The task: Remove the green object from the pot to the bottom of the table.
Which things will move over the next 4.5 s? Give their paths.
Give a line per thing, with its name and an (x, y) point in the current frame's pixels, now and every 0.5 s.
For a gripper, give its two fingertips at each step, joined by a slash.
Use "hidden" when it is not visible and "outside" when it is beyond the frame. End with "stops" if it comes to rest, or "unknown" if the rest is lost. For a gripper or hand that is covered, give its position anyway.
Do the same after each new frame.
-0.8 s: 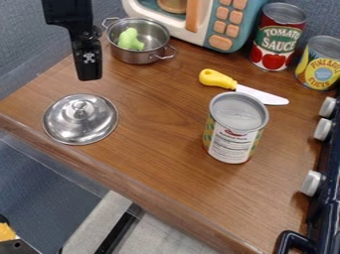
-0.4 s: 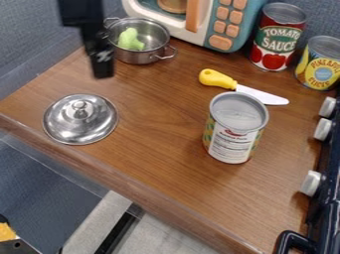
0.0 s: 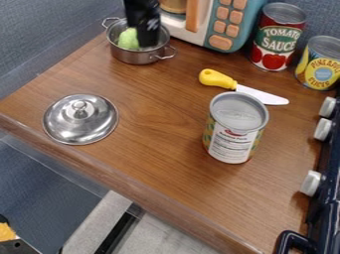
green toy broccoli: (130, 41) (130, 41) (130, 41) (130, 42) (131, 33) (137, 20) (166, 85) (186, 150) (190, 163) (191, 165)
black robot gripper: (148, 46)/(145, 36) (157, 36)/(148, 19) (146, 44)/(136, 28) (141, 49)/(134, 36) (141, 44)/(136, 34) (151, 35)/(144, 25) (182, 105)/(175, 92) (201, 172)/(196, 156) (201, 185)/(197, 169) (200, 186)/(196, 170)

